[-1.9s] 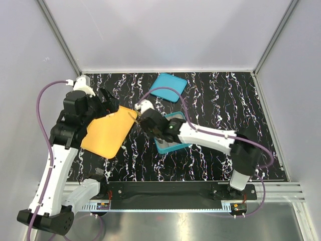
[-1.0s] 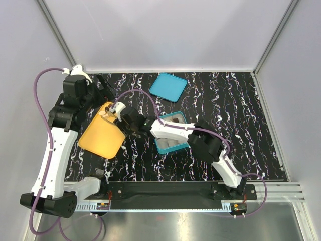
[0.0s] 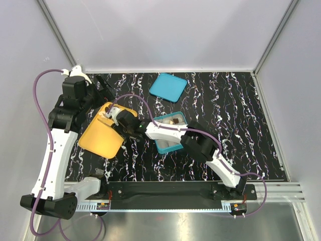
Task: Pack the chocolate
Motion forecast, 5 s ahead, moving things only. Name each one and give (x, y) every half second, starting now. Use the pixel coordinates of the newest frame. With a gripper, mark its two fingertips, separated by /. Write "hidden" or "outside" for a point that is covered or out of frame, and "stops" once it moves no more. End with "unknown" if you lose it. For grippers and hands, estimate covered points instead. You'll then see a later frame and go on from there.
metal tongs: (117, 126) (117, 127) (117, 126) (119, 125) (131, 124) (172, 131) (189, 139) (189, 142) (187, 140) (179, 130) (154, 118)
white chocolate: (107, 116) (107, 117) (106, 117) (107, 117) (116, 111) hidden hidden hidden hidden hidden (184, 131)
robot's left gripper: (98, 99)/(115, 91) (98, 98)/(115, 90) (99, 98)/(116, 90) (99, 97)/(116, 89) (104, 103)/(120, 95) (106, 113)/(121, 106) (108, 120)/(123, 114) (108, 120)/(123, 114) (108, 120)/(123, 114) (107, 118)/(123, 113) (101, 100)/(117, 94)
robot's right gripper: (121, 133)/(125, 128) (121, 134)/(125, 129) (122, 133)/(126, 128) (123, 132)/(125, 129) (134, 131)/(137, 128) (169, 134)/(173, 132) (188, 139)/(191, 138) (189, 142)/(192, 141) (189, 144)/(194, 142) (183, 136)/(190, 134) (151, 119)/(157, 116)

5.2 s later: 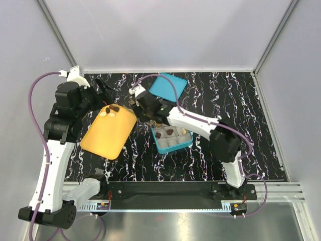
metal tongs: (142, 113) (130, 118) (125, 120) (125, 121) (130, 125) (139, 128) (162, 135) (172, 141) (175, 145) (179, 150) (165, 139)
white chocolate: (112, 114) (112, 115) (111, 115) (109, 115) (113, 117) (122, 119) (147, 122) (155, 129) (159, 136) (163, 143) (165, 145)
dark square chocolate: (116, 109) (116, 109) (111, 110) (109, 110) (109, 110) hidden hidden hidden hidden hidden hidden
robot's left gripper: (99, 97)/(116, 91) (100, 101)/(117, 94) (101, 102)/(118, 95) (101, 102)/(118, 95) (101, 106)/(118, 99) (103, 110)/(119, 103) stops
robot's right gripper: (138, 118)/(144, 114) (130, 124)/(135, 119) (125, 127)/(130, 122) (125, 126)/(129, 122) (133, 132)/(136, 129) (137, 131)/(140, 128) (162, 137)/(165, 135) (181, 149)/(185, 147) (180, 154)/(185, 152) (178, 155)/(184, 152) (175, 145)/(181, 142)

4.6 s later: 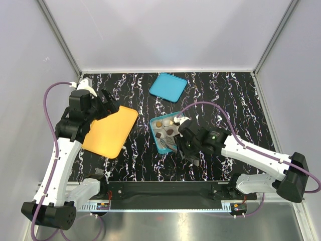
metal tongs: (180, 151) (159, 135) (139, 119) (133, 119) (128, 119) (123, 119) (135, 118) (160, 128) (182, 143) (188, 151) (187, 153)
dark square chocolate: hidden hidden (109, 110) (109, 110) (109, 110) (109, 110) (120, 106) (145, 113) (169, 127) (174, 137) (174, 142)
robot's left gripper: (102, 110)/(118, 103) (101, 110)/(118, 103) (97, 91)/(114, 84) (101, 83)/(116, 74) (101, 86)/(116, 78) (101, 87)/(117, 79) (101, 89)/(117, 81) (105, 100)/(120, 93) (110, 120)/(124, 113) stops
robot's right gripper: (178, 155)/(184, 152) (168, 137)/(174, 134) (137, 122)/(144, 118) (125, 121)/(131, 116) (123, 126)/(129, 121) (124, 125)/(128, 123) (133, 122)/(137, 119) (159, 133)/(163, 131) (184, 145)/(188, 143) (187, 156)/(191, 154) (184, 157)/(190, 155)

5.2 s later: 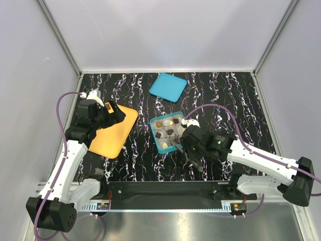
metal tongs: (187, 153) (184, 147) (152, 126) (128, 120) (119, 121) (116, 122) (116, 123) (115, 122) (116, 124) (124, 132) (149, 130)
white chocolate: hidden hidden (102, 113) (102, 113) (101, 113) (101, 113) (101, 113) (101, 113) (102, 115) (109, 122) (133, 114)
robot's left gripper: (109, 120)/(124, 114) (109, 119)/(124, 114) (102, 95)/(118, 89) (100, 88)/(116, 81) (101, 91)/(116, 83) (102, 92)/(117, 84) (102, 92)/(117, 85) (102, 92)/(117, 85) (101, 92)/(116, 85) (99, 94)/(115, 87) (101, 101)/(116, 94)
robot's right gripper: (184, 156)/(190, 154) (181, 151)/(188, 149) (153, 131)/(160, 128) (126, 124)/(132, 120) (121, 126)/(126, 121) (118, 129)/(123, 124) (119, 128)/(123, 123) (116, 126)/(121, 121) (117, 128)/(121, 124) (125, 136)/(128, 132) (150, 133)/(155, 129)

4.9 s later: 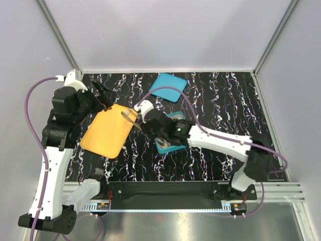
metal tongs: (143, 128) (190, 144) (195, 152) (194, 151) (193, 150) (197, 132) (209, 118) (215, 110) stops
white chocolate: (127, 112) (179, 127) hidden hidden hidden (185, 140) stops
robot's left gripper: (100, 99)/(116, 93) (106, 111)/(121, 104) (107, 110)/(122, 104) (108, 110)/(122, 104) (108, 110)/(122, 104) (109, 114)/(124, 108) (111, 120)/(126, 115) (113, 119)/(127, 115) stops
robot's right gripper: (144, 131)/(148, 128) (188, 147)/(194, 145) (195, 154)/(201, 152) (192, 154)/(199, 152) (191, 155)/(199, 152) (193, 137)/(201, 136) (206, 109)/(213, 109) (214, 104)/(221, 104) (211, 105)/(220, 104) (211, 112)/(219, 110) (214, 114)/(222, 112)

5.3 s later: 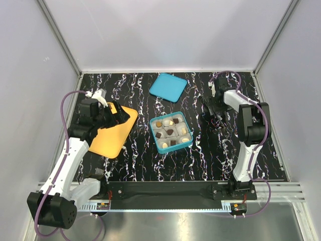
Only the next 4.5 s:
teal square lid: (168, 87) (168, 87) (168, 87) (168, 87) (168, 87) (168, 87) (170, 89) (171, 90) (165, 77) (162, 79)
robot's left gripper: (114, 120)/(129, 116) (114, 120)/(129, 116) (114, 121)/(128, 116) (113, 120)/(128, 116) (113, 120)/(128, 116) (112, 120)/(127, 115) (113, 120)/(127, 115) (114, 120)/(128, 114) (114, 106)/(128, 100) (117, 98)/(131, 92)
robot's right gripper: (214, 115)/(226, 111) (210, 92)/(221, 93) (185, 88)/(191, 92) (182, 92)/(187, 96) (179, 91)/(184, 95) (181, 94)/(184, 96) (184, 96)/(186, 97) (186, 97)/(186, 97) (181, 91)/(181, 91) (179, 82)/(179, 82)

